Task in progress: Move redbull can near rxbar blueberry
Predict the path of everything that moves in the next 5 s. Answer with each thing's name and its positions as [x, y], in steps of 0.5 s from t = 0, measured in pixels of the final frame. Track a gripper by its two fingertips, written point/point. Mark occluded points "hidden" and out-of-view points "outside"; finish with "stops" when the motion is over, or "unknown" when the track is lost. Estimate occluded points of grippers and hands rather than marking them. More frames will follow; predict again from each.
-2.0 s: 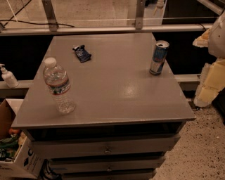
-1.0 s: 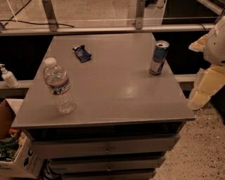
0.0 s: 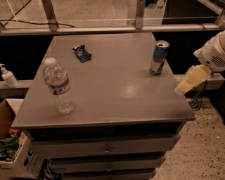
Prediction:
blue and silver Red Bull can: [159, 58] [159, 58] [159, 58] [159, 58] [159, 58] [159, 58] [159, 58] [159, 58] [159, 58] [153, 57] [141, 54]
robot gripper: [177, 91]/[194, 53] [173, 92]/[191, 56] [169, 90]/[189, 57] [164, 84]/[186, 56] [160, 80]/[182, 56] [159, 75]/[180, 54] [157, 71]/[175, 52] [153, 68]/[166, 54] [149, 65]/[157, 55] [144, 62]/[148, 55] [133, 59]/[137, 52]

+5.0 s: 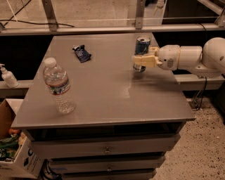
blue and silver Red Bull can: [141, 54] [138, 53] [127, 48] [119, 45] [111, 42] [105, 43] [101, 46] [97, 47] [94, 48] stops
robot gripper: [133, 59]/[137, 52] [129, 58]/[133, 50] [119, 54]/[122, 46] [111, 51]/[114, 43] [103, 47]/[106, 40] [98, 49]/[101, 42] [94, 51]/[96, 44] [90, 52]/[93, 45] [87, 53]/[90, 46] [86, 54]/[89, 46] [86, 59]/[92, 44]

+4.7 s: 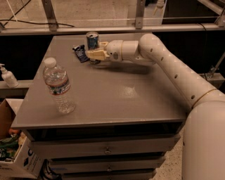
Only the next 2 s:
robot gripper: [86, 54]/[89, 46] [86, 62]/[93, 43] [93, 63]/[103, 40] [103, 61]/[116, 37] [114, 59]/[129, 34]

